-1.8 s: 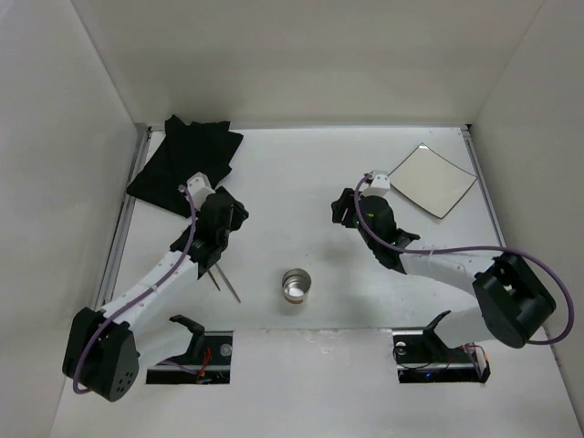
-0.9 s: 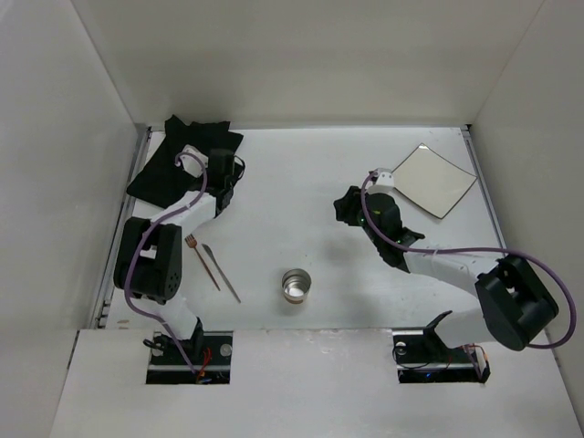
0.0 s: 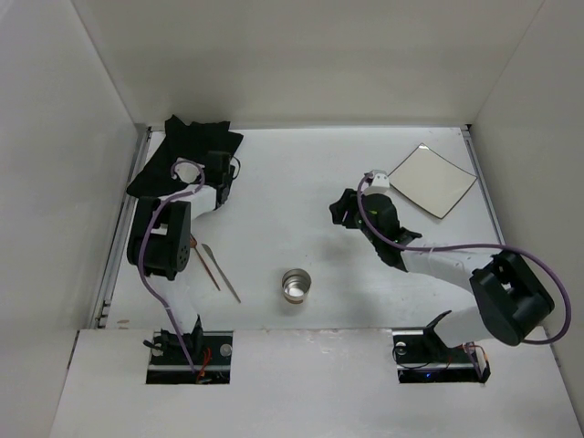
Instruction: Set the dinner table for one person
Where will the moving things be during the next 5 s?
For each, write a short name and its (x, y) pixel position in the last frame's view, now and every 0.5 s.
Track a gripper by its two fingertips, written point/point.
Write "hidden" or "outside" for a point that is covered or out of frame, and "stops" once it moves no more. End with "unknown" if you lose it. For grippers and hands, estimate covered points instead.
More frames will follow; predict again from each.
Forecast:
black cloth placemat: (185, 163) (188, 162) (213, 164) (260, 170) (279, 172) (279, 172) (279, 172) (283, 176) (293, 191) (303, 202) (311, 203)
left gripper: (220, 171)/(227, 179) (227, 176)/(232, 181) (265, 185)/(269, 189) (328, 203)/(331, 207) (297, 198)/(313, 209) (229, 201)/(252, 215) (205, 208)/(221, 219) (212, 213)/(218, 218) (222, 231)/(225, 235) (231, 245)/(234, 249) (234, 244)/(237, 249)
right gripper: (332, 222)/(345, 191) (331, 222)/(344, 190) (331, 220)/(345, 188) (347, 213)/(366, 184) (356, 213)/(376, 186) (353, 215)/(369, 188) (352, 214)/(360, 200) (355, 217)/(358, 212) (368, 227)/(371, 223) (383, 238)/(386, 233) (391, 240)/(394, 235)

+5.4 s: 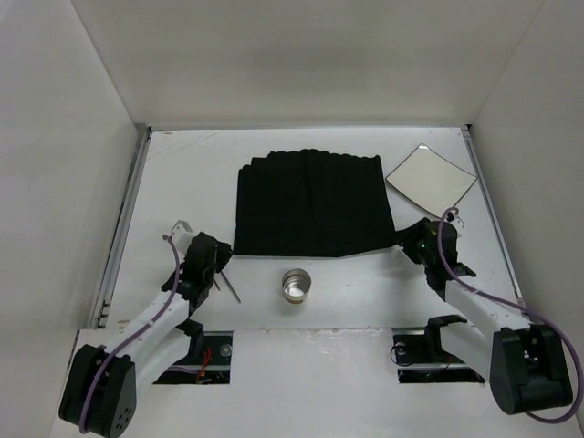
white square plate: (432, 181) (432, 181) (432, 181) (431, 180) (430, 175) (429, 170) (419, 177) (417, 160) (338, 173) (304, 198) (309, 197)
left gripper: (227, 245)/(232, 253) (233, 209)/(257, 234) (221, 214)/(249, 237) (214, 215)/(242, 237) (215, 215)/(243, 238) (217, 215)/(245, 238) (220, 216)/(246, 240) (221, 215)/(247, 240) (219, 214)/(246, 238) stops
right gripper: (395, 240)/(398, 233) (415, 210)/(450, 194) (435, 214)/(452, 202) (438, 216)/(442, 209) (437, 209)/(440, 204) (436, 201)/(438, 197) (430, 207)/(433, 202) (430, 194)/(433, 189) (366, 198)/(369, 194) (335, 218)/(338, 214) (344, 217)/(344, 208)

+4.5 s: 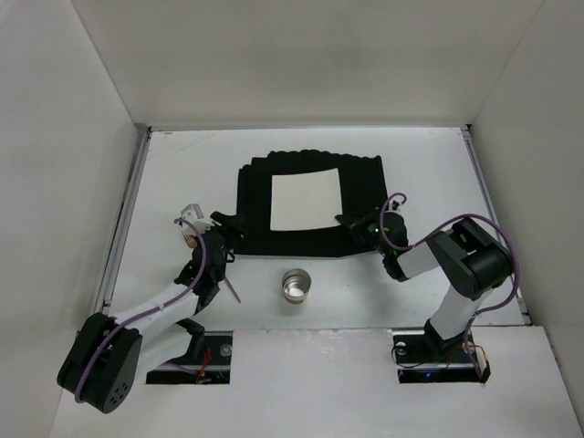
metal cup: (296, 286) (296, 286) (296, 286) (296, 286) (296, 286) (296, 285) (313, 242) (347, 179) (366, 167) stops
left gripper: (214, 214)/(243, 235) (216, 214)/(244, 237) (217, 214)/(245, 238) (222, 214)/(249, 239) (227, 214)/(254, 238) (228, 214)/(254, 239) (229, 214)/(255, 239) (230, 215)/(255, 241) (232, 216)/(256, 242) (233, 215)/(257, 242) (226, 218)/(250, 244)
right gripper: (336, 220)/(339, 215) (345, 217)/(344, 208) (357, 223)/(355, 211) (340, 245)/(343, 227) (308, 270)/(314, 250) (306, 275)/(310, 267) (324, 237)/(329, 235) (361, 177)/(365, 175) (378, 163)/(382, 162) (378, 161)/(391, 141) (365, 186)/(381, 159)

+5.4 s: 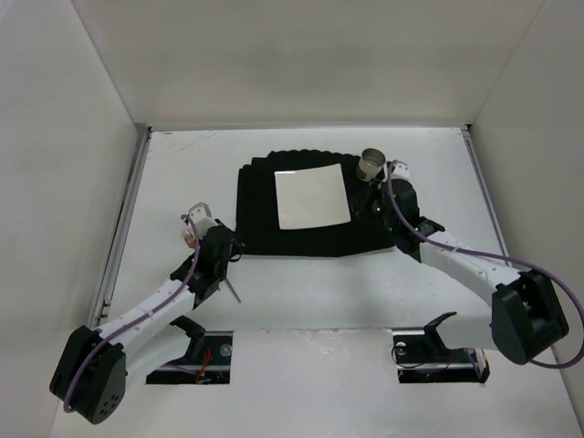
silver knife: (221, 273) (221, 273) (221, 273) (228, 262) (275, 229) (346, 203) (366, 206) stops
left gripper: (218, 220)/(242, 245) (222, 246)/(239, 264) (223, 265)/(233, 272) (229, 262)/(234, 262) (275, 230)/(279, 232) (344, 203)/(348, 204) (364, 205)/(369, 206) (362, 207)/(370, 209) (350, 202)/(364, 213) (281, 193)/(302, 223) (207, 233)/(227, 244)
right gripper: (353, 212)/(369, 183) (347, 217)/(363, 191) (348, 216)/(363, 190) (351, 216)/(369, 190) (373, 214)/(399, 193) (402, 212)/(437, 197) (402, 212)/(438, 198) (401, 212)/(438, 198) (401, 212)/(438, 198) (399, 212)/(435, 198) (392, 214)/(427, 198)

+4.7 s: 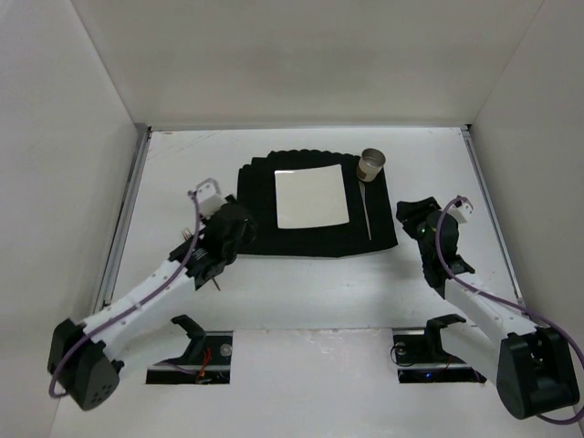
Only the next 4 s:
copper fork: (202, 259) (202, 259) (201, 258) hidden (257, 202) (259, 208) stops
left gripper: (230, 196)/(254, 228) (193, 254)/(212, 253) (197, 257)/(206, 255) (229, 226)/(233, 226) (254, 200)/(258, 200) (257, 204)/(262, 204) (254, 203)/(265, 204) (242, 185)/(263, 212) (203, 206)/(230, 229)
right gripper: (397, 213)/(433, 198) (390, 214)/(424, 198) (387, 213)/(421, 197) (386, 213)/(420, 196) (383, 214)/(416, 197) (382, 214)/(416, 196) (382, 214)/(415, 196) (384, 213)/(418, 195) (395, 215)/(430, 201)

